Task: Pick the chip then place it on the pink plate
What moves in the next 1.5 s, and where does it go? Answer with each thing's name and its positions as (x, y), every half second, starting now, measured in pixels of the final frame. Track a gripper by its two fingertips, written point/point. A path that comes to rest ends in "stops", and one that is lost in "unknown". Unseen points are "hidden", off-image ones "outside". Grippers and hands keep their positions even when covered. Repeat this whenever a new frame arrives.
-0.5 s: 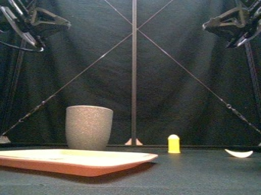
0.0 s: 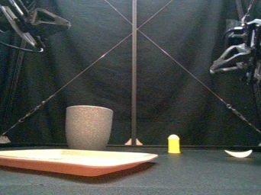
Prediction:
left gripper: (70, 26)/(70, 24) (68, 34)/(69, 31) (68, 35)/(68, 32) (66, 37)/(67, 35)
right gripper: (211, 70)/(212, 72) (234, 82)/(254, 113) (235, 127)/(259, 147) (227, 136)/(259, 156)

